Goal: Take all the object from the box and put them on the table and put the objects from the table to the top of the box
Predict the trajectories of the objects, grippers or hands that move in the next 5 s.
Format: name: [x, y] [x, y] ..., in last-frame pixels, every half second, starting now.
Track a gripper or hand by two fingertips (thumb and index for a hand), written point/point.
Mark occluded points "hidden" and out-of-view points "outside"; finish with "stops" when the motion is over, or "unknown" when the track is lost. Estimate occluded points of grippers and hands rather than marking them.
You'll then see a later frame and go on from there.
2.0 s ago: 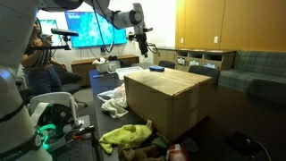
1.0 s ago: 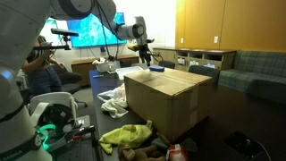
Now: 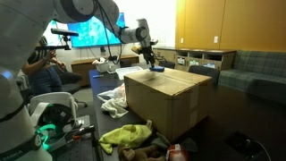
human hand on the left: [53, 50]/[56, 52] [53, 51]/[57, 53] [53, 50]/[57, 53] [52, 51]/[55, 53] [49, 53]/[53, 55] [47, 52]/[51, 54] [46, 50]/[49, 51] [46, 49]/[50, 51] [48, 46]/[52, 48] [51, 43]/[54, 45] [55, 49]/[59, 51]
gripper: [153, 68]/[148, 64] [154, 69]/[149, 66] [154, 69]/[151, 67] [154, 69]/[152, 68] [153, 70]/[152, 69] [152, 70]/[152, 70] [150, 70]/[150, 70] [151, 71]/[148, 69] [151, 72]/[148, 69] [153, 70]/[150, 67] [156, 68]/[153, 65]

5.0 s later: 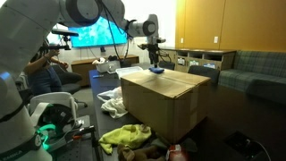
blue eraser: [156, 70] [156, 70] [156, 70] [156, 70] [156, 70] [157, 70] [157, 70] [157, 70] [155, 70] [151, 69] [145, 72]
human hand on the left: [55, 49]/[59, 51] [59, 50]/[63, 52] [58, 49]/[62, 51] [57, 48]/[60, 50] [56, 49]/[60, 51] [56, 51]/[60, 53] [56, 51]/[60, 54] [56, 50]/[60, 52] [54, 47]/[59, 49] [53, 44]/[56, 46] outside
gripper: [156, 68]/[153, 65] [158, 67]/[154, 64] [157, 68]/[157, 64] [155, 68]/[159, 65] [151, 66]/[156, 63] [151, 69]/[158, 66] [153, 70]/[160, 69] [153, 72]/[160, 70] [154, 72]/[159, 70] [150, 71]/[155, 70] [144, 73]/[148, 72]

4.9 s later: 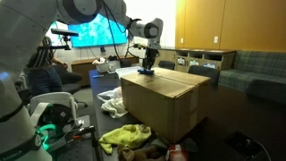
blue eraser: [146, 72] [142, 72] [135, 74] [127, 79] [121, 86] [134, 95] hidden hidden hidden hidden hidden
human hand on the right: [67, 65]/[67, 68] [65, 64]/[64, 68] [62, 66]/[61, 69] [55, 68]/[53, 73] [56, 75]/[55, 80] [63, 82]/[61, 86] [63, 84]/[61, 88] [61, 86]/[59, 90] [60, 88]/[58, 91] [58, 87]/[56, 91] [57, 87]/[55, 90]
gripper: [145, 73]/[149, 72] [142, 74]/[145, 72] [135, 77]/[140, 74] [124, 82]/[131, 78] [116, 90]/[125, 85] [129, 98]/[140, 92] [152, 112]/[166, 107] [168, 120]/[189, 113] [164, 123]/[183, 113] [144, 130]/[159, 118] [137, 143]/[148, 129]

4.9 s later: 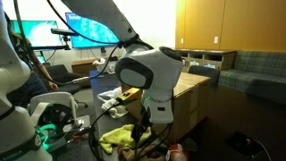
brown plush toy: [141, 154] [141, 155] [142, 155] [142, 155] [141, 151] [141, 148] [141, 140] [144, 107] [148, 75] [152, 62] [154, 62]
human hand on the left: outside outside outside outside outside outside outside [17, 18]/[25, 20] [33, 25]/[39, 27] [44, 32]/[50, 34] [42, 34]/[48, 36]
human hand on the right: [57, 87]/[55, 90] [57, 85]/[55, 89] [57, 83]/[55, 87] [56, 82]/[54, 86] [54, 85]/[53, 89] [53, 88]/[51, 91] [51, 90]/[49, 93] [54, 88]/[52, 92] [56, 87]/[55, 91] stops
gripper: [137, 141]/[149, 127] [137, 155]/[143, 139] outside/[140, 150] outside/[143, 154] outside/[142, 159] outside [140, 148]/[140, 145] [144, 113]/[144, 110] [150, 76]/[150, 75] [155, 63]/[155, 62] [156, 65]/[155, 63]

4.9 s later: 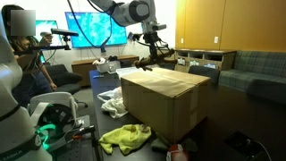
brown plush toy: [154, 60] [153, 65] [152, 70] [151, 75] stops
human hand on the left: [46, 35]/[52, 37] [31, 31]/[36, 34] [15, 28]/[20, 30] [1, 24]/[5, 27] outside outside outside outside outside outside outside
gripper: [156, 64]/[155, 63] [155, 67]/[152, 64] [149, 70]/[145, 67] [138, 81]/[134, 76] [132, 102]/[125, 96] [135, 115]/[125, 111] [138, 120]/[129, 114] [135, 123]/[127, 114] [135, 130]/[129, 119] [136, 135]/[131, 124] [133, 133]/[127, 123]

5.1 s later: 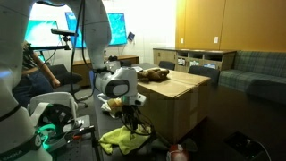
yellow-green cloth: [125, 138] [125, 138] [126, 138] [126, 138] [125, 131] [125, 116] [125, 101] [130, 81] [137, 56] [145, 44] [153, 49]
human hand on the left: outside outside outside outside outside outside [1, 5]/[6, 7] [10, 2]/[16, 4] [35, 8]/[41, 12] [50, 23]/[57, 25] [52, 32]/[58, 34]
gripper: [133, 133]/[127, 124] [132, 140]/[126, 130] [131, 142]/[127, 134] [132, 137]/[131, 134] [128, 129]/[127, 127] [133, 116]/[132, 115] [133, 100]/[132, 99] [136, 76]/[136, 75] [142, 49]/[142, 49] [148, 35]/[148, 35] [161, 45]/[160, 45]

